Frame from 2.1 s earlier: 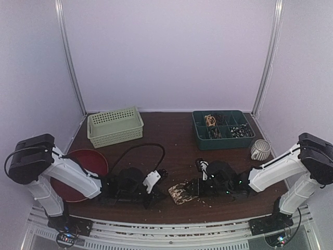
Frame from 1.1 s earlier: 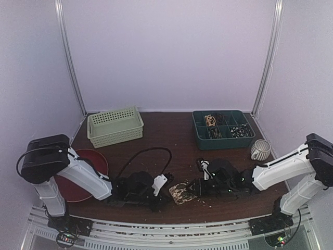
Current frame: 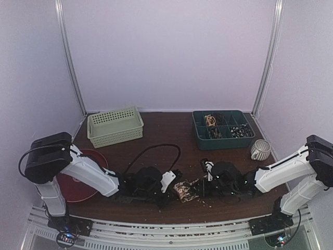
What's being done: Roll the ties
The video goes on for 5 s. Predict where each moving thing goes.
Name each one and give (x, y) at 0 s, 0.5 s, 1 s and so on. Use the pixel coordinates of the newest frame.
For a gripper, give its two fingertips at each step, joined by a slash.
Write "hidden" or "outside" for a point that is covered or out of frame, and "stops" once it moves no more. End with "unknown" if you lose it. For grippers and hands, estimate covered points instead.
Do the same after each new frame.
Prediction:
patterned rolled tie: (186, 191) (188, 190) (190, 189) (190, 189) (190, 189) (191, 189) (192, 189) (197, 189) (204, 189) (205, 189) (197, 191)
left gripper: (180, 197)/(179, 195) (183, 193)/(182, 191) (184, 191)/(184, 189) (184, 190)/(183, 188) (184, 189)/(183, 187) (186, 189)/(185, 187) (187, 188)/(187, 186) (192, 187)/(191, 185) (198, 186)/(197, 184) (204, 187)/(203, 184) (180, 182)/(180, 180)
right gripper: (190, 189)/(191, 186) (192, 189)/(193, 186) (194, 188)/(195, 186) (194, 189)/(195, 187) (194, 189)/(195, 187) (197, 188)/(197, 186) (197, 187)/(198, 185) (201, 182)/(201, 180) (204, 176)/(205, 174) (202, 181)/(203, 178) (197, 187)/(198, 184)

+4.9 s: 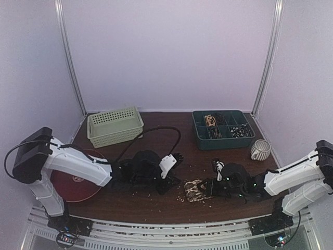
patterned rolled tie: (197, 191) (195, 192) (198, 191) (197, 191) (195, 191) (196, 191) (199, 190) (203, 189) (204, 189) stops
left gripper: (181, 181)/(181, 180) (174, 188)/(174, 186) (188, 190)/(188, 188) (189, 190)/(189, 188) (183, 191)/(182, 189) (183, 190)/(183, 188) (190, 187)/(189, 185) (196, 185)/(196, 183) stops
right gripper: (197, 187)/(198, 184) (195, 187)/(196, 185) (199, 186)/(200, 184) (198, 186)/(199, 184) (198, 188)/(199, 185) (200, 188)/(201, 186) (203, 187)/(204, 185) (206, 186)/(207, 184) (208, 185)/(209, 183) (208, 183)/(209, 181) (204, 181)/(206, 179)

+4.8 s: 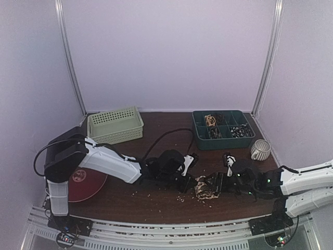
patterned rolled tie: (206, 189) (208, 189) (211, 189) (208, 190) (208, 191) (209, 192) (209, 192) (211, 192) (197, 191) (191, 191) (189, 191)
left gripper: (199, 184)/(198, 182) (199, 184)/(198, 182) (198, 184)/(198, 182) (189, 184)/(189, 182) (193, 186)/(193, 183) (207, 189)/(205, 186) (210, 190)/(209, 187) (210, 191)/(209, 188) (197, 190)/(196, 188) (192, 190)/(191, 187) (191, 190)/(190, 188)
right gripper: (203, 181)/(205, 178) (206, 182)/(208, 180) (209, 184)/(210, 182) (208, 186)/(209, 183) (209, 188)/(210, 186) (210, 189)/(211, 186) (210, 189)/(211, 186) (213, 186)/(214, 184) (202, 190)/(204, 187) (197, 191)/(198, 188) (194, 186)/(196, 183)

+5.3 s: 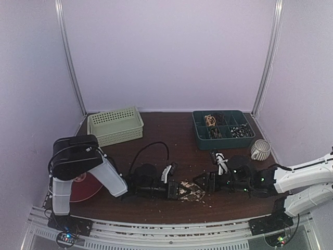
patterned rolled tie: (190, 192) (184, 199) (178, 198) (171, 201) (168, 202) (165, 202) (162, 202) (162, 198) (165, 192) (169, 189) (181, 170)
left gripper: (191, 191)/(190, 189) (184, 201)/(184, 199) (176, 203)/(175, 200) (168, 208)/(168, 204) (166, 208)/(166, 204) (163, 208)/(163, 204) (160, 209)/(161, 205) (157, 208)/(155, 201) (155, 205)/(150, 195) (156, 194)/(150, 189) (149, 169)/(143, 168)
right gripper: (193, 181)/(195, 178) (190, 191)/(196, 184) (183, 204)/(191, 189) (174, 207)/(184, 191) (168, 210)/(172, 193) (165, 211)/(166, 195) (163, 210)/(163, 195) (163, 206)/(162, 192) (165, 199)/(164, 188) (170, 195)/(167, 185) (182, 177)/(180, 166)

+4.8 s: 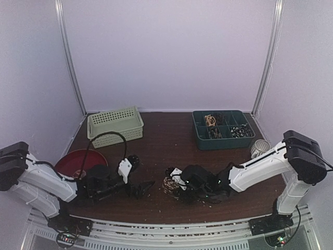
patterned rolled tie: (172, 186) (192, 148) (228, 119) (226, 125) (225, 130) (225, 131) (225, 132) (225, 132) (223, 133) stops
left gripper: (155, 182)/(148, 181) (141, 153)/(136, 151) (144, 160)/(138, 157) (142, 161)/(137, 158) (141, 161)/(136, 158) stops
right gripper: (174, 193)/(171, 182) (191, 157)/(191, 146) (227, 131)/(227, 123) (226, 133)/(224, 127) (223, 133)/(222, 128) (224, 132)/(224, 128) (225, 133)/(224, 128) (225, 133)/(224, 129) (222, 135)/(221, 131) stops

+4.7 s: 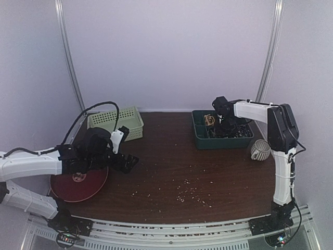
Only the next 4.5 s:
left gripper: (139, 159)/(134, 157) (139, 159)/(134, 157) (138, 159)/(134, 157) (138, 159)/(134, 157) (138, 159)/(134, 157) (138, 159)/(133, 157) (136, 158)/(132, 155) (135, 158)/(131, 155) (126, 145)/(122, 143) (114, 127)/(109, 125)
right gripper: (222, 135)/(221, 131) (222, 135)/(221, 131) (221, 135)/(220, 131) (220, 133)/(219, 129) (220, 130)/(219, 127) (220, 129)/(219, 126) (222, 133)/(221, 130) (224, 131)/(223, 128) (226, 126)/(226, 123) (229, 127)/(233, 124)

